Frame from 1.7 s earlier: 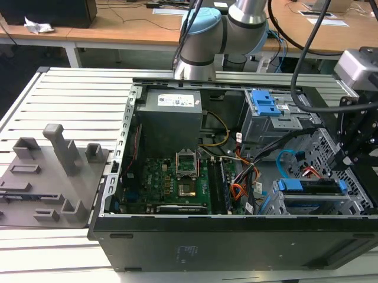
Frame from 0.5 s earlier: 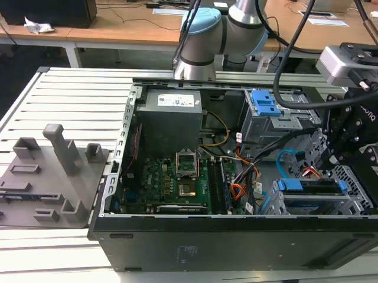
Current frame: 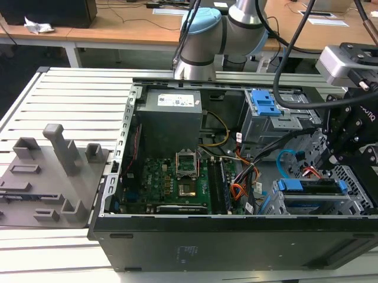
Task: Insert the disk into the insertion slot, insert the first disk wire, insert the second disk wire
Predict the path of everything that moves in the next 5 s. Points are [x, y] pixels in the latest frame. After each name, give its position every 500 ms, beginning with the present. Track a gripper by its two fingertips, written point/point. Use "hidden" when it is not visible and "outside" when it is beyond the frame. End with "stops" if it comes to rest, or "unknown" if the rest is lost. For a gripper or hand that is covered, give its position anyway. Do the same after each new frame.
gripper: [324, 164]/[324, 164] [324, 164]/[324, 164] [323, 162]/[325, 166] [319, 156]/[325, 167] [307, 144]/[312, 153] [301, 145]/[307, 154] [299, 147]/[304, 156] [298, 148]/[304, 158] [301, 153]/[301, 153] [301, 153]/[301, 153] [299, 150]/[303, 157]

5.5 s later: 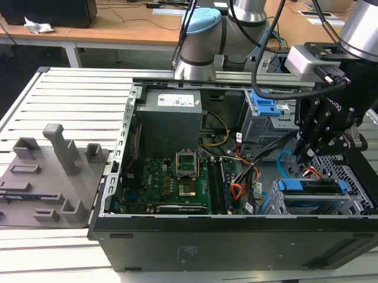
blue SATA cable: [285, 160] [286, 160] [287, 161] [290, 165] [292, 165] [294, 165] [295, 165] stops
gripper: [299, 153]/[303, 159] [300, 155]/[302, 157] [302, 157]/[304, 160] [308, 170]/[310, 173] [308, 172]/[310, 176] [313, 173]/[315, 176] [315, 173]/[316, 176] [316, 175]/[318, 178] [316, 176]/[318, 179] [316, 177]/[318, 180] [316, 174]/[320, 181]

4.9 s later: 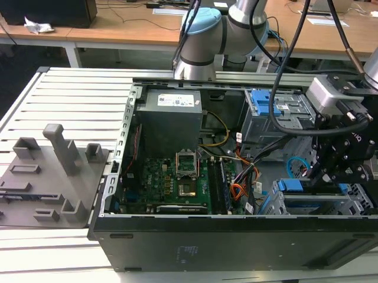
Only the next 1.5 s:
gripper: [315, 175]/[319, 182] [320, 168]/[324, 174] [326, 165]/[326, 165] [315, 166]/[315, 166]

